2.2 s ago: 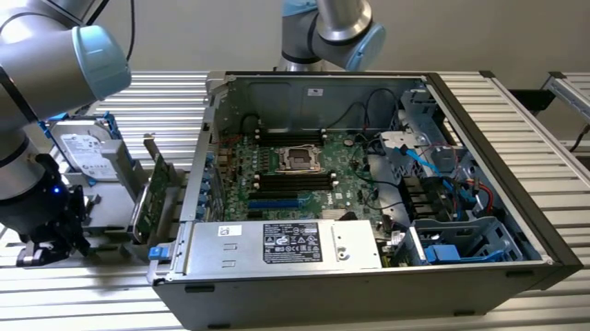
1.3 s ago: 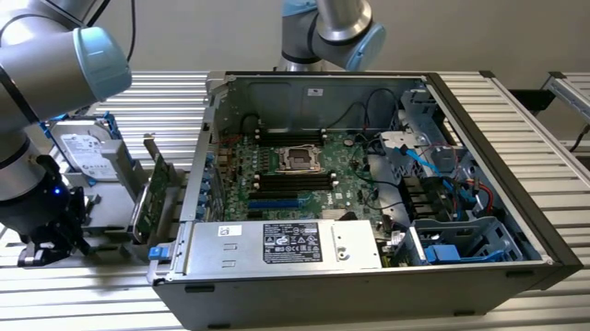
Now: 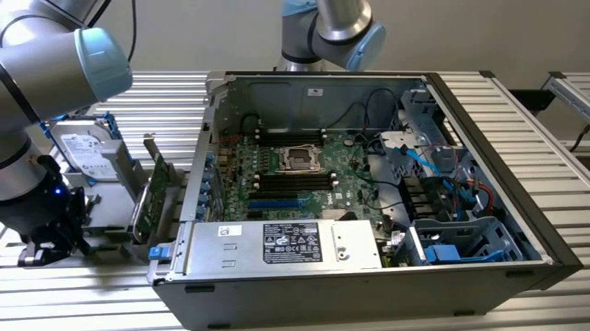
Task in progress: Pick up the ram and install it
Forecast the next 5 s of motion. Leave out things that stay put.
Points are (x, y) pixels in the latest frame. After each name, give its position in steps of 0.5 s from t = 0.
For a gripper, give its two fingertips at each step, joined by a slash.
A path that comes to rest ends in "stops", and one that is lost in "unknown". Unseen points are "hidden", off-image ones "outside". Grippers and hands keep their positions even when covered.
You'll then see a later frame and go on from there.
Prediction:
green RAM stick: (77, 241) (77, 241) (75, 241) (71, 240) (60, 233) (58, 227) (61, 217) (67, 207) (76, 195) (84, 183) (93, 172)
gripper: (83, 255)/(82, 257) (82, 255)/(81, 257) (77, 251)/(76, 254) (71, 246)/(70, 249) (63, 239)/(62, 241) (63, 230)/(62, 233) (67, 221)/(66, 223) (73, 211)/(72, 213) (82, 201)/(81, 203) (92, 189)/(91, 192) (103, 177)/(102, 179)

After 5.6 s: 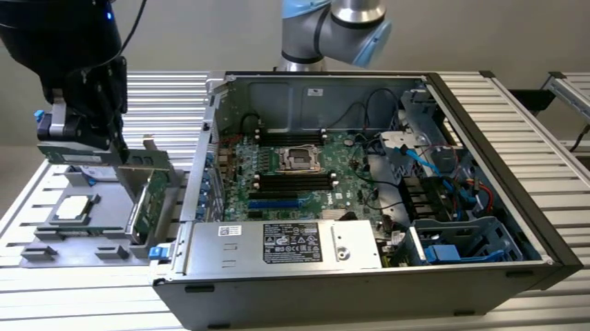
green RAM stick: (103, 157) (117, 143) (136, 136) (156, 134) (173, 133) (192, 131) (210, 126) (226, 122) (242, 118) (257, 114) (266, 112)
gripper: (118, 160)/(116, 162) (131, 144)/(130, 147) (150, 136)/(149, 139) (171, 136)/(170, 138) (186, 135)/(186, 138) (204, 134)/(204, 136) (222, 128)/(221, 130) (237, 121)/(237, 123) (253, 116)/(253, 118) (267, 114)/(267, 115) (276, 112)/(276, 114)

